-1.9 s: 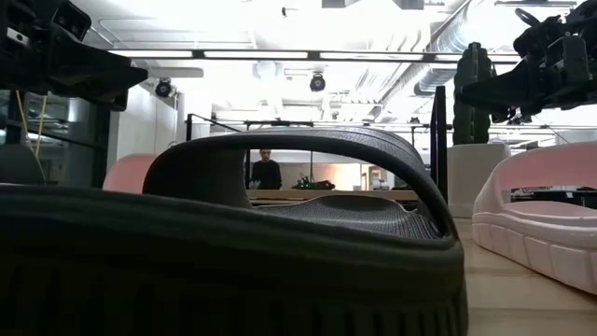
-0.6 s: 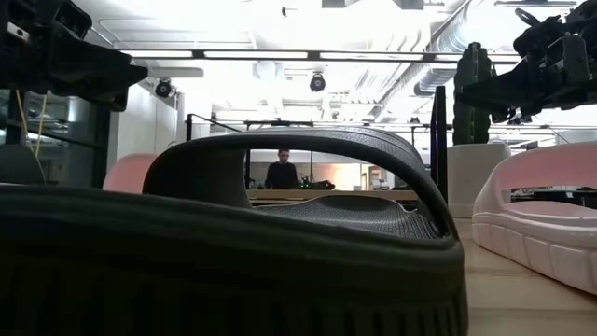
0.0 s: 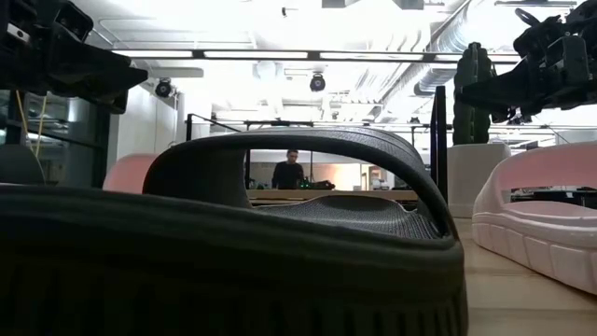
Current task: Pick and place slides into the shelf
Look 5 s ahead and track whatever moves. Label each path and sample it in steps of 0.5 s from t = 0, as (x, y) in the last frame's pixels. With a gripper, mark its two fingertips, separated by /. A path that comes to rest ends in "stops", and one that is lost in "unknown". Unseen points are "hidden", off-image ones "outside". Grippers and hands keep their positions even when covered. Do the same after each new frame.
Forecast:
robot's left gripper: (144, 65)/(130, 54) (145, 62)/(130, 51) (145, 57)/(130, 46) (146, 54)/(131, 41) (147, 32)/(135, 16) outside outside outside stops
robot's right gripper: (458, 94)/(453, 99) (458, 94)/(453, 99) (458, 94)/(453, 99) (459, 93)/(453, 100) (463, 67)/(456, 75) (472, 7)/(465, 16) outside outside outside outside outside

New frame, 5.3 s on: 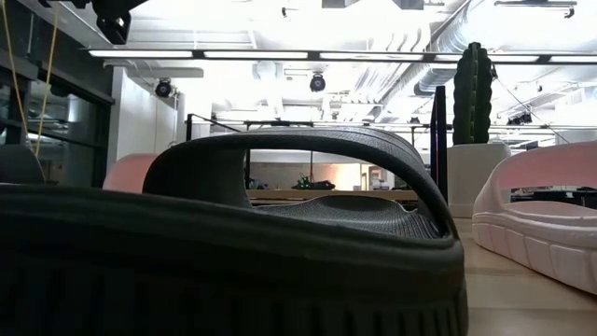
robot's right gripper: outside outside outside outside/(585, 40) outside/(590, 99) outside/(546, 91) outside/(540, 124) (570, 147)/(527, 116) (571, 178)/(528, 139) (565, 180)/(528, 140) (545, 173)/(524, 148)

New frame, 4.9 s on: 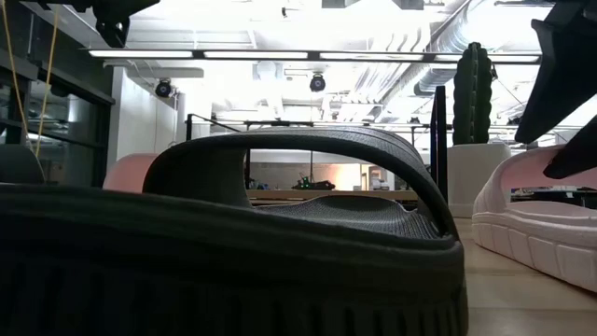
pink slide sandal: (554, 217) (551, 213) (553, 199) (546, 145) (512, 79) (441, 52) (366, 42) (322, 36) (304, 35) (298, 39) (289, 45)
robot's left gripper: outside outside outside (169, 3)/outside outside outside outside outside outside outside outside
robot's right gripper: (547, 175)/(522, 146) (541, 164)/(540, 162) (544, 159)/(543, 158) (513, 118)/(513, 117) (495, 47)/(494, 47) (409, 39)/(409, 39) (349, 30)/(349, 30) (302, 12)/(302, 12) (302, 23)/(302, 23) (304, 32)/(304, 32) (294, 49)/(294, 49)

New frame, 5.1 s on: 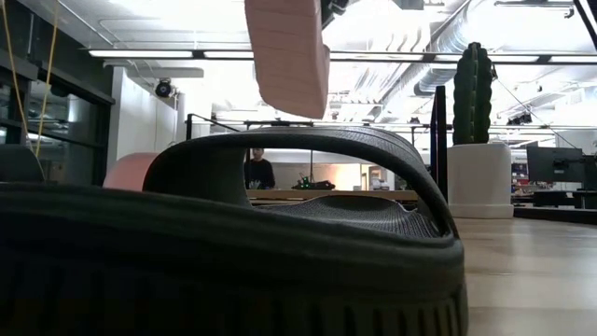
pink slide sandal: (287, 47) (282, 46) (268, 42) (260, 38) (250, 35) (253, 35) (257, 36) (250, 37) (236, 54) (245, 88) (270, 61)
robot's left gripper: outside outside outside outside outside outside outside outside (238, 2)/(237, 6) (250, 45)/(249, 48) (263, 14)/(262, 15)
robot's right gripper: (290, 50)/(290, 50) (284, 49)/(284, 49) (272, 39)/(272, 39) (264, 31)/(264, 31) (254, 19)/(254, 19) (256, 21)/(256, 21) (262, 27)/(262, 27) (266, 31)/(267, 31) (274, 32)/(276, 33) outside outside

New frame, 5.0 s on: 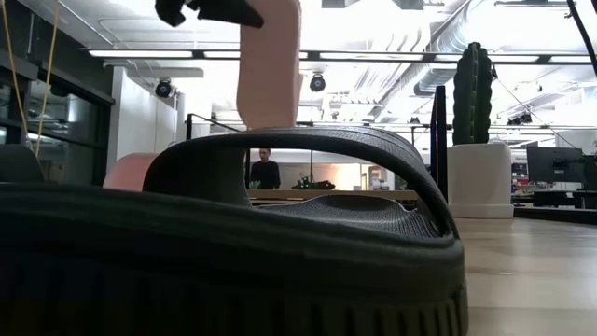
pink slide sandal: (270, 61) (267, 74) (264, 99) (256, 116) (250, 125) (253, 137) (252, 144) (245, 145) (237, 146) (231, 148) (226, 149)
wooden shelf with black metal frame: (319, 181) (319, 181) (319, 181) (319, 181) (319, 181) (318, 181) (315, 181) (308, 181) (301, 181) (295, 181) (289, 181)
robot's left gripper: (263, 14)/(262, 15) (257, 21)/(256, 22) (248, 56)/(247, 57) (240, 78)/(239, 80) (233, 88)/(232, 89) (240, 109)/(239, 111) (239, 114)/(237, 117) (226, 112)/(222, 116) (223, 115)/(217, 120) (213, 122)/(205, 123) (207, 123)/(199, 122)

